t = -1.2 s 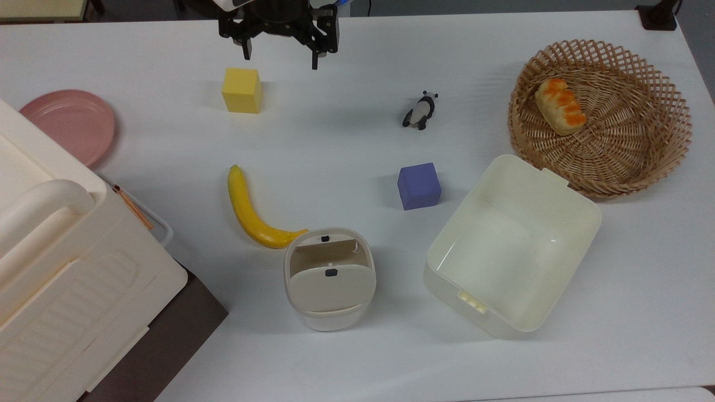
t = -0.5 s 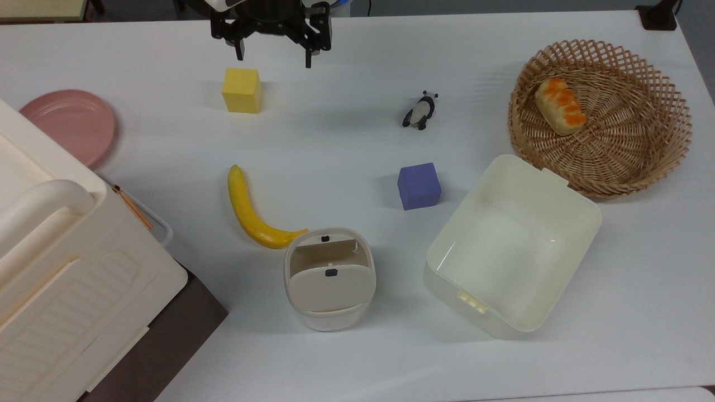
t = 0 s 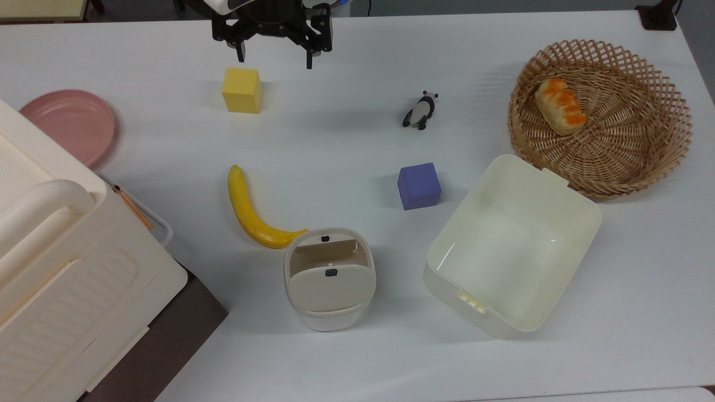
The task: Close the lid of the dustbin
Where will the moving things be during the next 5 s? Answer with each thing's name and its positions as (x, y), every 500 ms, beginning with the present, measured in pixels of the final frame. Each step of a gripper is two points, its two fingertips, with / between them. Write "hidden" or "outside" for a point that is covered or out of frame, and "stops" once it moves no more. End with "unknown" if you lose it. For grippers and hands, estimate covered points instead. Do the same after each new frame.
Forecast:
gripper: (247, 59)/(308, 65) (247, 59)/(308, 65) (249, 60)/(309, 65) (249, 60)/(310, 66) (250, 64)/(310, 70) (253, 66)/(313, 70) (263, 88)/(305, 91) (290, 153)/(319, 153) (301, 226)/(321, 227) (318, 271)/(331, 272) (327, 289)/(330, 289)

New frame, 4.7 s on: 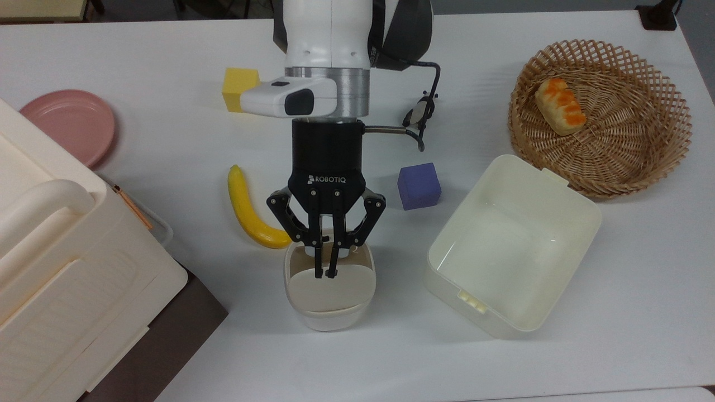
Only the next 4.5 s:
white dustbin lid: (332, 288) (332, 286) (331, 276) (330, 272) stops
gripper: (320, 276)/(332, 277) (326, 292)/(328, 292) (313, 273)/(313, 273) (313, 257)/(313, 257) (317, 254)/(317, 254) (317, 254)/(318, 254) (317, 245)/(318, 245) (306, 131)/(325, 132) (261, 71)/(322, 72) (255, 69)/(316, 70)

